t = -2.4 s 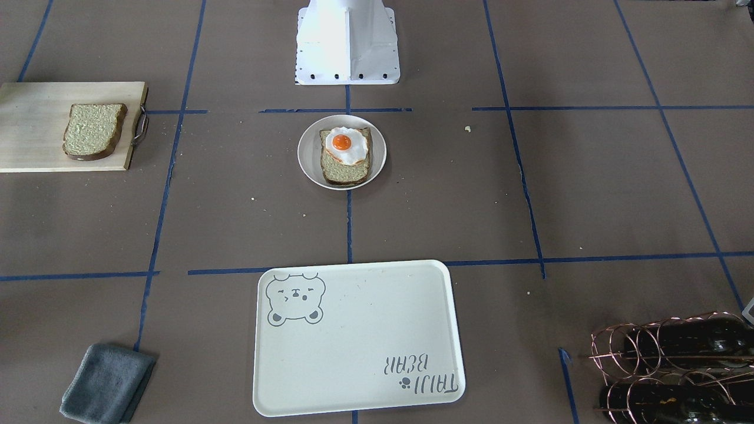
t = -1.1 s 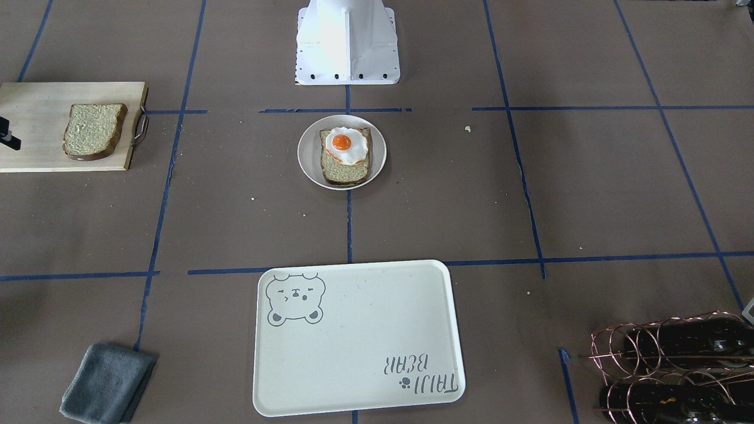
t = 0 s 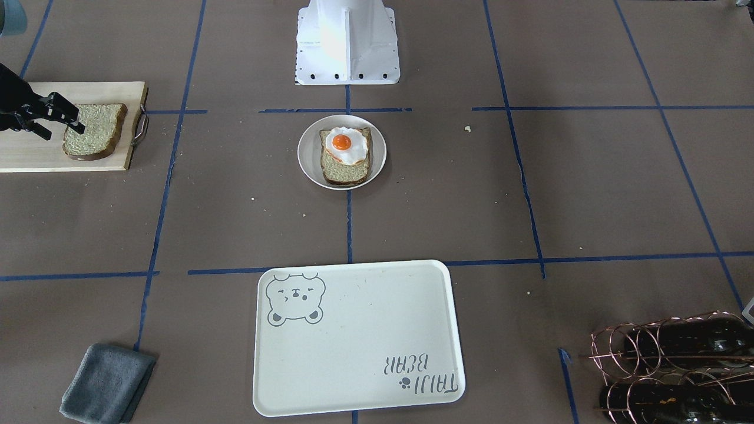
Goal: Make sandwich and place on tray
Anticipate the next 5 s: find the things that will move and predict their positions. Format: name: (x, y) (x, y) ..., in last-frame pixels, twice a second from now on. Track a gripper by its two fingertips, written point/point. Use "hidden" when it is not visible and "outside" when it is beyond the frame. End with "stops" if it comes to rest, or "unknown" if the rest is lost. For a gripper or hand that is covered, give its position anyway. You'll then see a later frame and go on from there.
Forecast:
plain bread slice: (94, 131) (94, 131) (94, 130) (99, 128) (112, 123) (159, 119) (272, 125) (311, 133) (332, 141) (346, 147) (346, 147)
robot's left gripper: outside outside outside outside outside outside outside outside outside outside/(753, 126) (704, 157)/(669, 141)
robot's right gripper: (83, 131)/(52, 137) (84, 129)/(55, 134) (83, 129)/(64, 132) (78, 130)/(73, 131) (92, 120)/(88, 121) (134, 116)/(132, 117) (251, 124)/(249, 125) (321, 129)/(319, 129) (329, 140)/(327, 141) (326, 144)/(323, 145) (318, 142)/(293, 148)

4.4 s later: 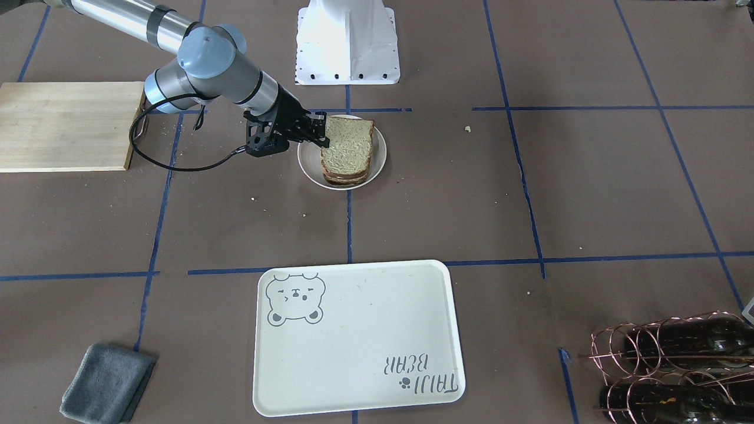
plain bread slice: (346, 147) (346, 147) (346, 147) (346, 147) (346, 147) (346, 147) (345, 147) (341, 148) (337, 156) (340, 221) (351, 277)
round white plate: (342, 152) (342, 152) (342, 152) (342, 152) (342, 152) (342, 152) (340, 152) (336, 153) (333, 161) (336, 226) (348, 282)
bread slice with egg: (345, 155) (345, 155) (345, 155) (345, 155) (345, 155) (345, 155) (344, 156) (339, 156) (336, 164) (339, 228) (350, 281)
robot's left gripper: outside (745, 152)/(707, 136) (565, 161)/(534, 150) (426, 144)/(408, 142) (396, 144)/(379, 143) (387, 148)/(375, 147) (380, 148)/(371, 148) (373, 150)/(371, 150) (368, 144)/(367, 144) (370, 187)/(369, 188) (381, 268)/(380, 270)
robot's right gripper: (326, 144)/(324, 144) (328, 142)/(307, 146) (261, 154)/(231, 157) (225, 163)/(195, 165) (224, 165)/(194, 167) (223, 165)/(193, 167) (223, 165)/(193, 167) (222, 165)/(192, 167) (218, 163)/(188, 165) (209, 161)/(180, 164) (207, 162)/(178, 163)

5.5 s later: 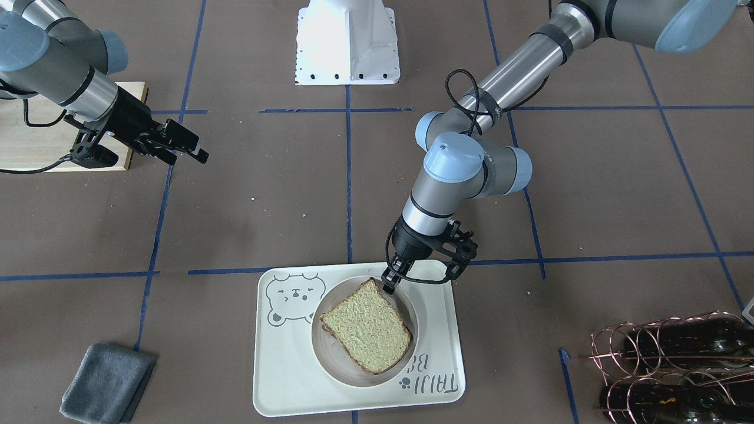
plain bread slice: (366, 326) (357, 322) (351, 319) stops
round white plate: (364, 332) (355, 328) (348, 325) stops
bread slice with egg: (365, 330) (356, 326) (350, 323) stops
robot's left gripper: (388, 292)/(387, 293) (383, 293)/(382, 294) (372, 285)/(371, 287) (383, 270)/(373, 280) (417, 224)/(409, 229) (509, 177)/(499, 176) (649, 160)/(633, 156) outside outside outside outside
robot's right gripper: (206, 160)/(177, 162) (207, 158)/(178, 161) (207, 158)/(178, 160) (206, 158)/(177, 160) (190, 162)/(162, 163) (112, 178)/(78, 181) outside outside outside outside outside

